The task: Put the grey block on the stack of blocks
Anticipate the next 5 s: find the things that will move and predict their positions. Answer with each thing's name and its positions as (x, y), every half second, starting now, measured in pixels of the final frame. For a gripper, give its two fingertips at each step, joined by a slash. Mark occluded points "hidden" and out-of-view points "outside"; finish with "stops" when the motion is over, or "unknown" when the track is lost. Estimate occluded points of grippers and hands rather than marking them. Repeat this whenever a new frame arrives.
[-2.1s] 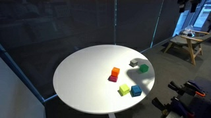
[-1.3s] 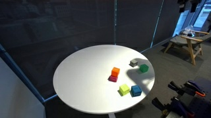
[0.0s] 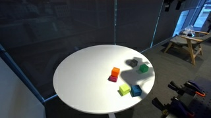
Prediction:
gripper: (178, 10)/(167, 12) (168, 13)/(158, 16) (159, 19)/(151, 22) (154, 25)/(146, 28) (151, 28)/(144, 30) (151, 28)/(144, 30) (151, 28)/(144, 31) (149, 31)/(142, 33) (146, 35)/(139, 37) (145, 40)/(137, 42) (143, 44)/(135, 46)

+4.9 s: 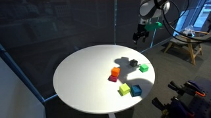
gripper: (143, 43)/(136, 45) (142, 47)/(134, 49) (140, 50)/(132, 53) (139, 52)/(132, 55) (138, 52)/(132, 55) (139, 53)/(132, 56) (138, 54)/(131, 57) (138, 57)/(131, 60) (138, 58)/(132, 61) stops

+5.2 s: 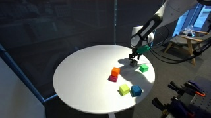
grey block: (134, 63) (134, 62) (134, 62) (134, 60) (134, 57) (133, 54) (132, 53) (130, 54) (127, 56) (123, 57) (121, 59)
gripper: (138, 59)/(132, 62) (136, 62)/(132, 64) (137, 62)/(133, 64) (136, 60)/(133, 61) (136, 56)/(133, 58) (135, 53)/(132, 55) (134, 52)/(131, 54) (131, 54)/(129, 56) (128, 55)/(126, 58) (124, 56)/(122, 59) (122, 58)/(120, 60)

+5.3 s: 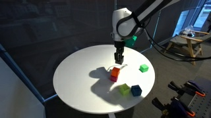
grey block: (119, 60) (119, 61) (118, 61) (118, 61) (117, 62) (117, 63) (117, 64) (117, 65) stops
gripper: (121, 59)/(119, 61) (120, 59)/(118, 62) (120, 59)/(118, 62) (120, 60)/(118, 63) (119, 61)/(117, 64) (118, 61)/(116, 65) (118, 62)/(116, 66) (118, 63)/(116, 67) stops

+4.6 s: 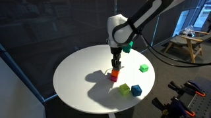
gripper: (118, 64)/(116, 68) (118, 64)/(116, 68) (118, 64)/(116, 68) (119, 62)/(116, 68) (119, 62)/(116, 68) (118, 60)/(115, 67) (119, 58)/(114, 64) (118, 57)/(111, 63) (123, 56)/(115, 62) (130, 53)/(121, 59) (135, 50)/(126, 54)

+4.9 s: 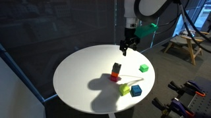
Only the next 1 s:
gripper: (135, 50)/(125, 55) (137, 47)/(127, 51) (137, 46)/(127, 49)

